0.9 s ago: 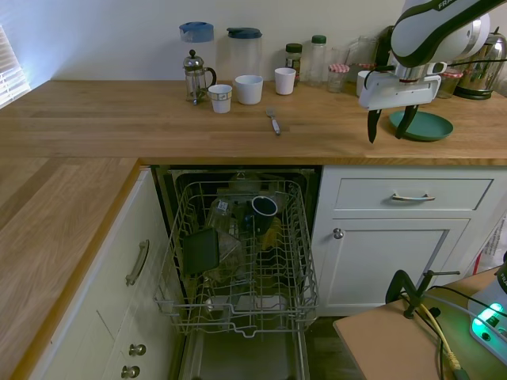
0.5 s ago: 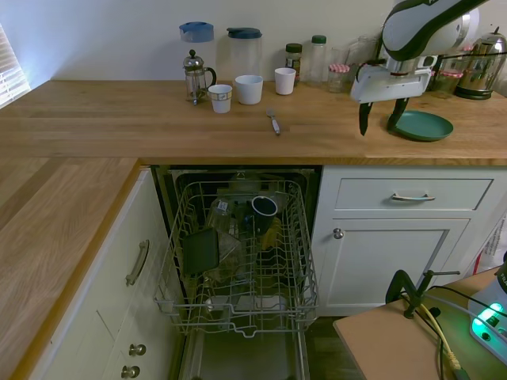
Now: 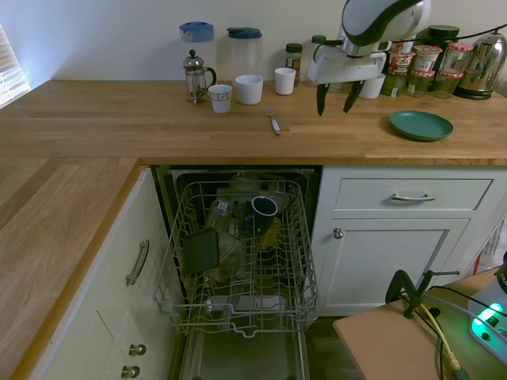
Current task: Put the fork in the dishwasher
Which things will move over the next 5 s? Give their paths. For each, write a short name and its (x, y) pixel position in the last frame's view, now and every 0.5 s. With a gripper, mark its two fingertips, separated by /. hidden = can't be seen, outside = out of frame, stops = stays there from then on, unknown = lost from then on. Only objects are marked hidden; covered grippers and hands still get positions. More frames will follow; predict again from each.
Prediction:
fork with white handle: (273, 122) (273, 122) (273, 122) (273, 122) (273, 122) (273, 122) (278, 121) (285, 119) (292, 117) (297, 114) (300, 126)
gripper: (341, 110)/(317, 113) (299, 107)/(274, 107) (289, 111)/(265, 110) (288, 117)/(264, 117) (286, 118)/(262, 118) (286, 120)/(263, 120) (283, 120)/(269, 120) (279, 119)/(275, 119) (291, 114)/(290, 114) (294, 103)/(293, 103) (298, 114)/(297, 114)

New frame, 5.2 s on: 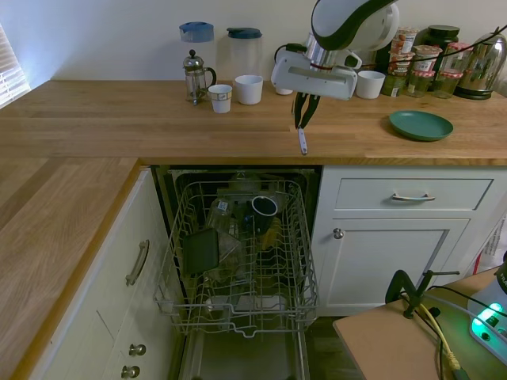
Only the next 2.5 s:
fork with white handle: (300, 133) (288, 187) (277, 239) (275, 259) (271, 265) (261, 278)
gripper: (299, 123)/(298, 123) (283, 181)/(282, 181) (275, 232)/(273, 232) (274, 253)/(273, 252) (272, 254)/(271, 254) (274, 253)/(267, 252)

